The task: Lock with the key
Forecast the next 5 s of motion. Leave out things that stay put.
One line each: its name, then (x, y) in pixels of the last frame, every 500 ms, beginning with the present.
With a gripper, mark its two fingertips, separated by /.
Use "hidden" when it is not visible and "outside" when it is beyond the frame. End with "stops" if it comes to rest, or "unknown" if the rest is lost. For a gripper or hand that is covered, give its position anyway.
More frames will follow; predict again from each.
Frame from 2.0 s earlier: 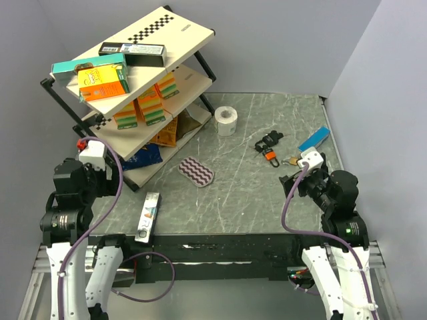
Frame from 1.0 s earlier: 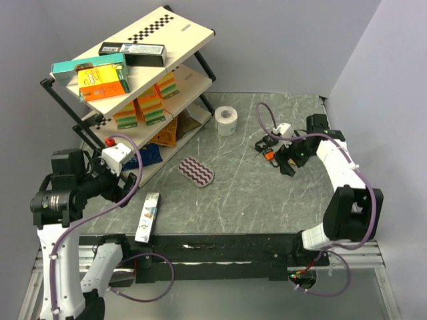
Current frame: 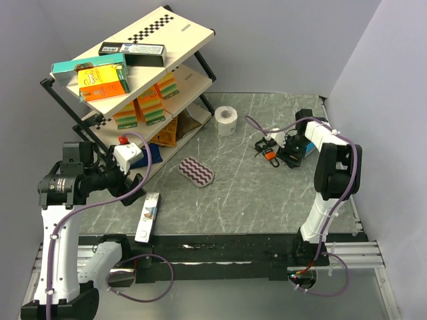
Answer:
brass padlock: (292, 161) (292, 161) hidden (274, 166) (241, 171) (224, 180) (227, 174) (227, 167) hidden hidden hidden
robot's left gripper: (130, 172)/(145, 191) (131, 170)/(147, 190) (135, 168)/(150, 188) (148, 162)/(158, 184) (183, 154)/(184, 180) (215, 177)/(211, 196) (200, 172)/(204, 193) (203, 164)/(211, 167) (212, 169)/(217, 169) (219, 169)/(222, 169) (221, 168)/(221, 168)
robot's right gripper: (291, 168)/(294, 156) (292, 169)/(295, 157) (293, 167)/(294, 161) (282, 171)/(284, 165) (242, 176)/(243, 169) (226, 191)/(226, 184) (230, 183)/(232, 174) (231, 169)/(233, 159) (230, 167)/(232, 157) (228, 166)/(230, 156) (226, 173)/(229, 150)

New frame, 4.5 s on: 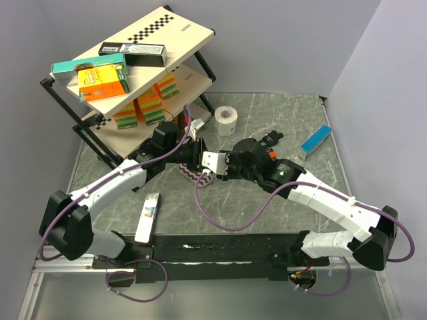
brass padlock: hidden hidden (225, 166) (224, 168) (227, 174) (230, 175) (229, 176) stops
small silver key: hidden hidden hidden (234, 169) (237, 175) (241, 177) hidden hidden hidden hidden hidden
robot's left gripper: (219, 169)/(222, 169) (221, 168)/(221, 168) (220, 169)/(220, 169) (215, 171)/(215, 171) (219, 176)/(219, 176) (223, 176)/(223, 176) (222, 176)/(222, 176) (220, 177)/(220, 178) (219, 176)/(219, 181) (219, 175)/(219, 177) (219, 176)/(219, 177)
robot's right gripper: (228, 166)/(230, 156) (226, 174)/(229, 150) (231, 180)/(235, 154) (238, 191)/(240, 166) (238, 190)/(239, 163) (233, 186)/(233, 172) (230, 181)/(230, 177) stops

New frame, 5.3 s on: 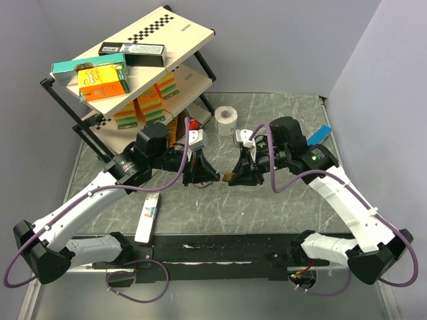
brass padlock: (227, 177) (227, 180) (229, 181) (228, 181) (219, 172) (220, 175) (221, 176) (219, 174) (211, 158) (219, 165) (223, 170)
robot's left gripper: (220, 178)/(220, 178) (222, 181)/(222, 181) (226, 182)/(226, 182) (225, 183)/(225, 183) (213, 171)/(213, 171) (214, 175)/(214, 175) (215, 176)/(215, 176) (214, 174)/(214, 174) (207, 159)/(207, 159) (207, 157)/(207, 157) (217, 168)/(218, 169)
robot's right gripper: (227, 183)/(227, 179) (228, 186)/(228, 182) (228, 188)/(228, 185) (228, 189)/(228, 186) (234, 186)/(233, 168) (230, 181)/(230, 169) (229, 181)/(229, 175) (229, 179)/(229, 179) (235, 178)/(235, 178) (278, 164)/(278, 164) (314, 183)/(314, 183)

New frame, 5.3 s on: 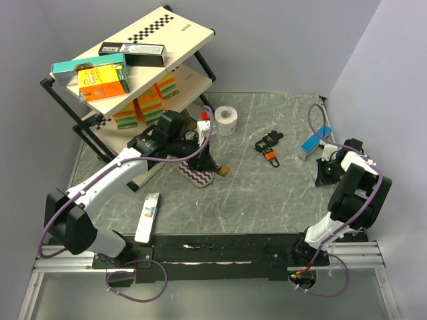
brass padlock: (222, 170) (222, 172) (234, 179) (252, 175) (260, 172) hidden hidden (268, 170) hidden hidden hidden
robot's left gripper: (218, 169)/(218, 169) (218, 171)/(218, 171) (230, 177)/(230, 177) (252, 172)/(252, 172) (256, 171)/(256, 171) (256, 173)/(256, 173) (254, 173)/(255, 173) (235, 159)/(243, 158) (220, 146)/(229, 147) (216, 141)/(226, 142) (213, 136)/(223, 140)
robot's right gripper: (317, 185)/(317, 185) (312, 187)/(322, 186) (303, 164)/(323, 154) (268, 178)/(281, 158) (258, 188)/(264, 169) (258, 184)/(262, 169) (257, 181)/(260, 171) (271, 180)/(277, 173) (300, 194)/(309, 192) stops

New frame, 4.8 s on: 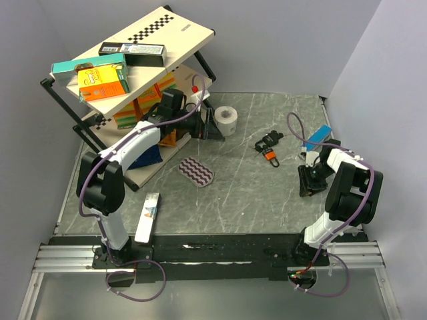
orange padlock with keys: (271, 157) (271, 157) (271, 157) (271, 157) (271, 157) (271, 157) (268, 150) (261, 129) (252, 118) (249, 119) (245, 121)
robot's left gripper: (215, 137)/(225, 139) (212, 136)/(223, 140) (199, 117)/(214, 124) (194, 109)/(209, 120) (192, 114)/(208, 119) (195, 114)/(209, 121) (197, 115)/(211, 121) (204, 115)/(217, 121) (227, 122)/(239, 127) (232, 121)/(244, 129) (234, 128)/(244, 134)
robot's right gripper: (301, 195)/(309, 195) (297, 192)/(312, 192) (285, 162)/(299, 158) (265, 157)/(278, 152) (260, 156)/(273, 151) (261, 158)/(274, 152) (263, 157)/(271, 153) (253, 133)/(262, 131) (248, 106)/(256, 109) (247, 107)/(253, 112) (243, 110)/(249, 116)

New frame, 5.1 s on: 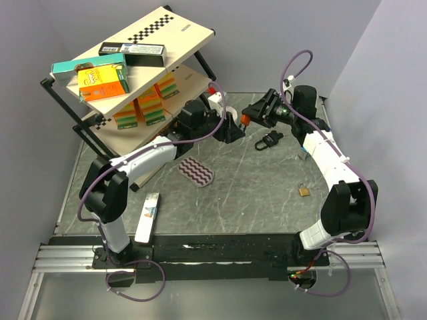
orange padlock with keys: (245, 122) (243, 123) (242, 126) (242, 139) (238, 150) (238, 154) (238, 156) (239, 154) (240, 154) (242, 152) (243, 152)
robot's left gripper: (236, 128)/(244, 133) (241, 131)/(241, 131) (229, 130)/(229, 130) (233, 141)/(233, 141) (227, 149)/(227, 149) (228, 153)/(228, 153) (229, 158)/(229, 158) (222, 147)/(225, 162) (225, 139)/(229, 166) (233, 142)/(235, 156) (236, 151)/(237, 160)
robot's right gripper: (243, 111)/(249, 117) (242, 111)/(252, 120) (260, 137)/(273, 124) (253, 163)/(258, 138) (253, 166)/(257, 143) (243, 165)/(245, 144) (242, 161)/(243, 154) (244, 160)/(244, 154) (245, 158)/(245, 154) (248, 154)/(248, 149) (249, 153)/(249, 147)

